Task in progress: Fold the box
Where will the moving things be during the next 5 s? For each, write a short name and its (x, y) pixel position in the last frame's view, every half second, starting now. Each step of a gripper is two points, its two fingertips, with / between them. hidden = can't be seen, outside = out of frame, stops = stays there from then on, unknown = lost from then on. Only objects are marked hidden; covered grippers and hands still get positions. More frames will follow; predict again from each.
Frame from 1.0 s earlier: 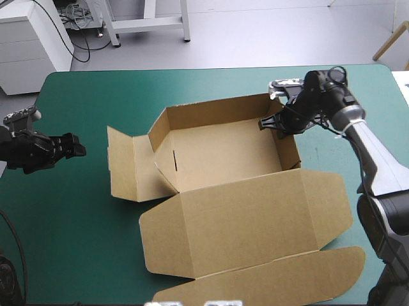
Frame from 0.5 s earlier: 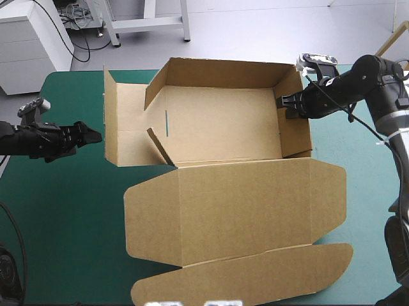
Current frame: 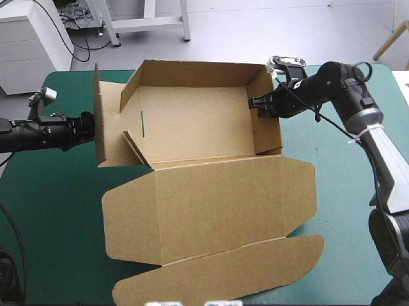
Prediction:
brown cardboard box: (204, 180) (198, 193) (192, 198) (189, 202) (184, 205) (193, 206) (204, 210) stops
left gripper: (111, 129)/(111, 124) (126, 130)/(125, 126) (132, 132)/(131, 127) (138, 148)/(138, 144) (130, 157)/(131, 153) (133, 156)/(136, 154) (146, 156)/(150, 154) (158, 157)/(162, 155) (169, 147)/(172, 145) (164, 118)/(170, 117) (115, 111)/(141, 100)
right gripper: (259, 115)/(264, 114) (242, 124)/(247, 123) (234, 129)/(239, 128) (226, 134)/(231, 133) (223, 137)/(228, 136) (237, 138)/(243, 137) (253, 144)/(259, 143) (256, 152)/(265, 150) (253, 148)/(275, 144) (252, 124)/(274, 121) (253, 123)/(275, 120)

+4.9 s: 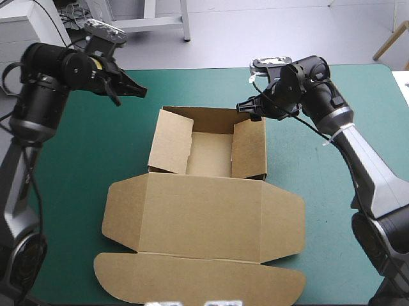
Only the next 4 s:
brown cardboard box: (203, 212) (203, 212) (204, 213) (206, 214) (248, 200) (321, 186) (355, 183) (358, 182) (359, 182)
left gripper: (120, 105)/(144, 96) (82, 155)/(111, 139) (72, 231)/(101, 214) (63, 305)/(91, 289) (61, 305)/(91, 303) stops
right gripper: (253, 120)/(275, 118) (252, 140)/(274, 138) (253, 145)/(267, 143) (255, 150)/(260, 149) (293, 135)/(299, 133) (375, 130)/(376, 130) outside (408, 149)/(408, 153) (380, 212)/(390, 209)

